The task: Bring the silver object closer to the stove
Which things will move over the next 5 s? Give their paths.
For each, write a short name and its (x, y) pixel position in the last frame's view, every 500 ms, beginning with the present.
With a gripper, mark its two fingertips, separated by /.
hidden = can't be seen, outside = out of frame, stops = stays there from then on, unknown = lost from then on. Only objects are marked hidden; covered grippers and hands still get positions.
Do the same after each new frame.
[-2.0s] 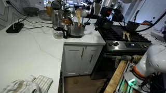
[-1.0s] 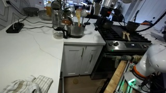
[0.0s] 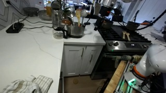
silver utensil holder: (75, 31) (75, 31) (75, 31) (75, 31) (75, 31) (75, 31) (75, 31) (76, 31) (76, 31) (78, 31) (81, 31)
gripper: (98, 28)/(95, 30) (94, 25)/(92, 29) (90, 23)/(88, 28) (89, 22)/(87, 27) (83, 22)/(81, 27) (79, 23)/(77, 28) (77, 23)/(75, 29) (76, 25)/(74, 29) (75, 26)/(75, 27) (77, 26)/(77, 26) (81, 27)/(81, 27)

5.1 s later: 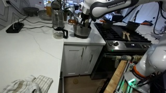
silver utensil holder: (82, 31) (89, 32) (96, 34) (99, 33) (99, 33) (97, 32) (96, 31) stops
gripper: (81, 27)/(81, 27) (87, 29)/(87, 29) (95, 29)/(95, 30) (98, 28)/(97, 29) (96, 27)/(96, 27) (95, 26)/(94, 26) (93, 24)/(92, 24) (93, 22)/(90, 23) (93, 17)/(85, 19) (99, 12)/(91, 13) (109, 14)/(101, 14)

